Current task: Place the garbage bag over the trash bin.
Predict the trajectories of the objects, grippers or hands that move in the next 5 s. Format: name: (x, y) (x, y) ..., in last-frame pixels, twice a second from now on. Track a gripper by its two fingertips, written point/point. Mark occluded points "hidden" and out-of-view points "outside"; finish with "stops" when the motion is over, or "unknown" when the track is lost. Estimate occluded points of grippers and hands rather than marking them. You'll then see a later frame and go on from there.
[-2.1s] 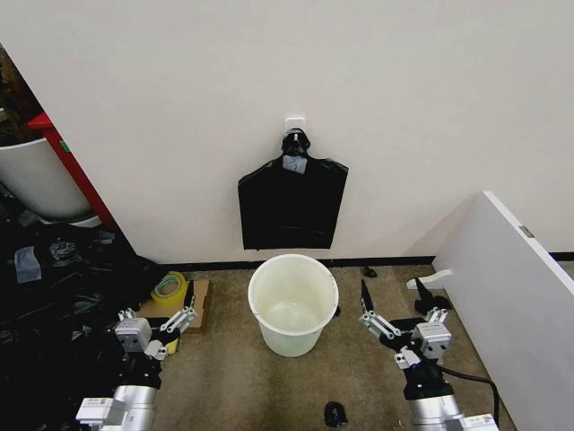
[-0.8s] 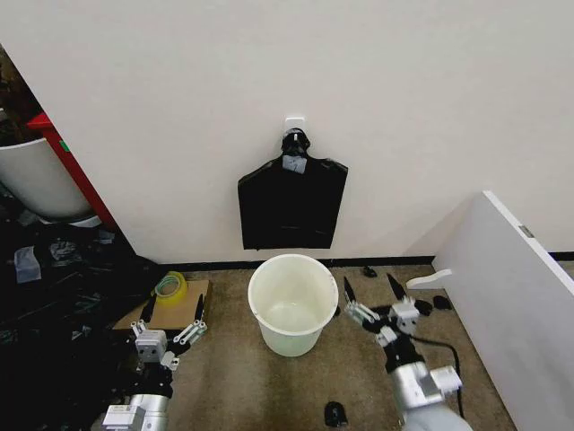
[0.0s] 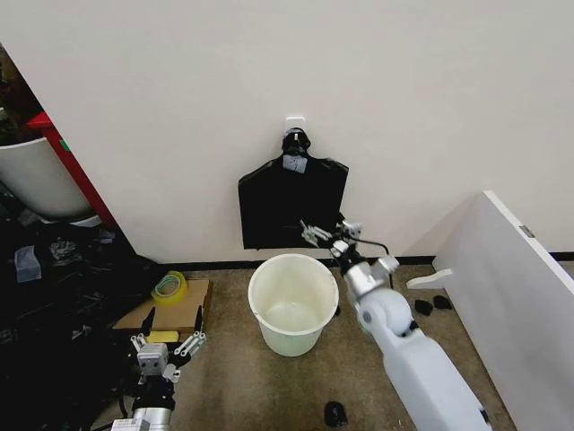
black garbage bag: (291, 199) (291, 199) (291, 199) (293, 198) (297, 195) (308, 219) (298, 232) (286, 236) stops
robot's right gripper: (327, 207)/(300, 212) (317, 175)/(290, 177) (299, 164)/(283, 164) (289, 165)/(288, 165) (295, 197)/(295, 197) (301, 248)/(301, 248) (282, 290)/(282, 290) (278, 311)/(278, 311) (273, 325)/(273, 325) (274, 329)/(273, 329) (279, 312)/(279, 312)

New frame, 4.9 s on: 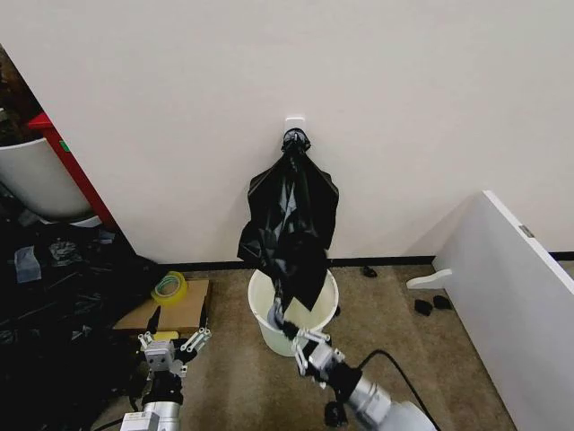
black garbage bag: (284, 238) (289, 234) (295, 230) (299, 226) (300, 226) (301, 226) (300, 224) (293, 221) (274, 220) stops
robot's left gripper: (160, 309)/(202, 306) (173, 284)/(214, 284) (223, 226)/(259, 243) (247, 211)/(280, 229) (265, 215)/(295, 236) (267, 215)/(286, 229) (268, 219)/(270, 220) (260, 196)/(261, 196) (257, 199)/(257, 199) stops
robot's right gripper: (274, 326)/(274, 326) (292, 286)/(292, 286) (290, 285)/(290, 285) (290, 286)/(290, 286) (292, 283)/(292, 283) (293, 283)/(293, 283) (293, 284)/(293, 284) (303, 275)/(302, 276) (337, 245)/(315, 256) (314, 224)/(283, 240) (295, 220)/(280, 227)

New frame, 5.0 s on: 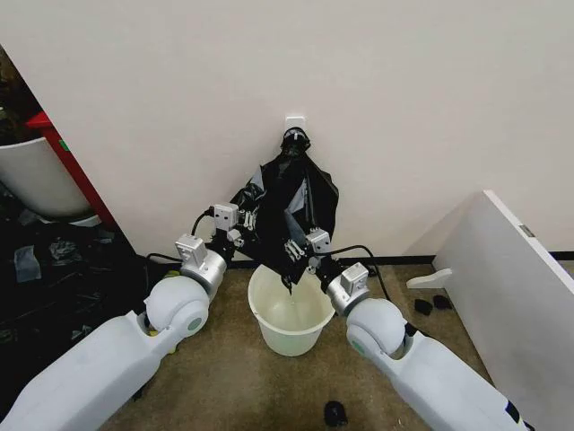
black garbage bag: (275, 220) (277, 220) (287, 231) (292, 253) (296, 269) (298, 279) (292, 293) (288, 304) (287, 309) (287, 313) (286, 315)
robot's left gripper: (257, 200)/(257, 200) (257, 201)/(257, 201) (257, 215)/(257, 215) (260, 251)/(260, 251) (269, 263)/(269, 263) (267, 283)/(267, 283) (246, 297)/(247, 297) (237, 312)/(237, 312) (232, 317)/(233, 317) (226, 314)/(235, 314) (221, 332)/(247, 332)
robot's right gripper: (295, 220)/(280, 227) (296, 224)/(296, 224) (320, 234)/(320, 234) (336, 261)/(336, 261) (342, 265)/(341, 265) (337, 287)/(337, 287) (353, 310)/(353, 310) (346, 326)/(346, 326) (346, 331)/(346, 331) (350, 331)/(342, 332) (369, 343)/(343, 348)

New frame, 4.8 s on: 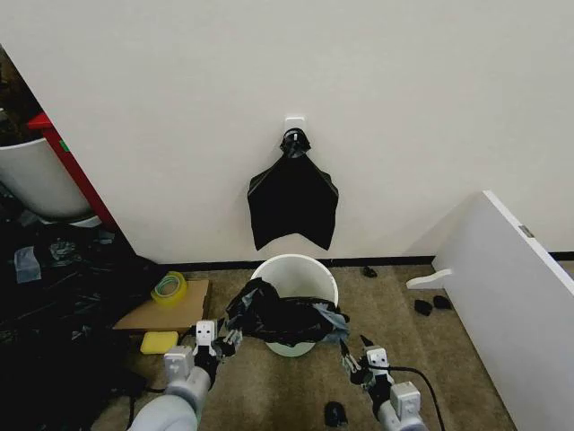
black garbage bag: (286, 315) (286, 315) (286, 315) (286, 315) (286, 315) (286, 315) (286, 315) (288, 312) (293, 309) (292, 308) (283, 298)
white trash bin: (293, 304) (293, 304) (293, 304) (293, 304) (293, 304) (293, 304) (293, 304) (297, 301) (307, 300) (314, 303) (309, 300)
robot's left gripper: (222, 322)/(241, 321) (213, 327)/(248, 332) (197, 329)/(235, 331) (195, 337)/(233, 337) (205, 346)/(242, 343) (204, 348)/(240, 345) (203, 347)/(239, 344) (203, 345)/(239, 341) (206, 344)/(242, 340) (207, 340)/(242, 336) (206, 339)/(241, 335)
robot's right gripper: (359, 339)/(341, 342) (380, 329)/(344, 336) (357, 275)/(331, 290) (329, 258)/(311, 274) (317, 260)/(302, 274) (307, 263)/(301, 269) (305, 268)/(305, 268) (317, 263)/(316, 263) (328, 259)/(327, 259) (344, 274)/(344, 274) (343, 278)/(343, 277)

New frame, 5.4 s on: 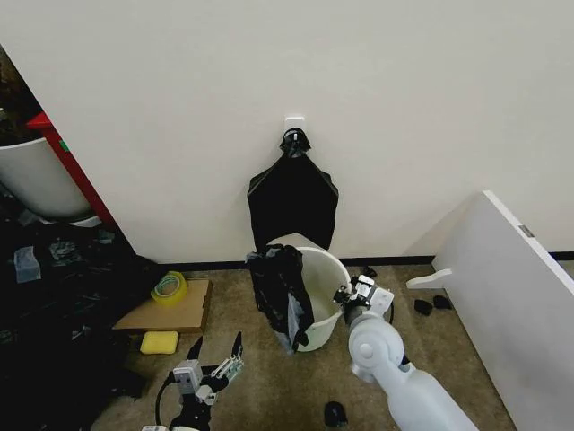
robot's left gripper: (203, 340)/(239, 335) (202, 340)/(238, 335) (202, 339)/(238, 335) (201, 333)/(239, 333) (207, 322)/(244, 321) (211, 319)/(246, 317) (214, 304)/(248, 303) (223, 296)/(254, 292) (241, 291)/(271, 286) (243, 300)/(272, 293) (252, 305)/(268, 301)
robot's right gripper: (343, 286)/(342, 286) (333, 292)/(332, 292) (338, 295)/(330, 291) (371, 277)/(345, 269) (314, 259)/(281, 269) (281, 264)/(254, 271) (276, 272)/(267, 274) (280, 276)/(280, 276) stops

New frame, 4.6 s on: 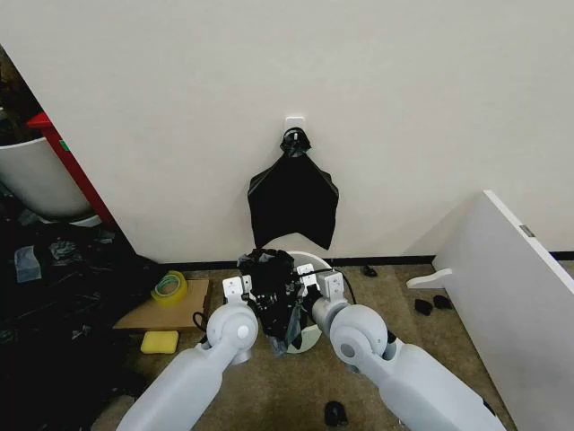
black garbage bag: (273, 299) (274, 298) (273, 299) (275, 297) (278, 294) (278, 295) (275, 301) (277, 310) (280, 314) (283, 316) (286, 317)
white trash bin: (296, 302) (297, 302) (297, 302) (292, 301) (284, 300) (279, 302) (276, 309) (278, 316) (279, 319) (280, 321) (282, 324)
robot's left gripper: (243, 301)/(272, 295) (253, 305)/(266, 302) (259, 303)/(259, 303) (252, 292)/(252, 292) (242, 297)/(242, 297) (239, 309)/(239, 309) (234, 310)/(235, 309) (237, 306)/(237, 306) (239, 305)/(239, 305) (239, 306)/(240, 306) (240, 300)/(240, 300)
robot's right gripper: (283, 280)/(283, 280) (284, 278)/(284, 278) (287, 284)/(286, 284) (301, 275)/(300, 275) (321, 265)/(321, 265) (328, 270)/(328, 270) (327, 268)/(312, 279) (306, 270)/(282, 303) (287, 274)/(274, 294) (285, 282)/(284, 283) (298, 252)/(298, 252)

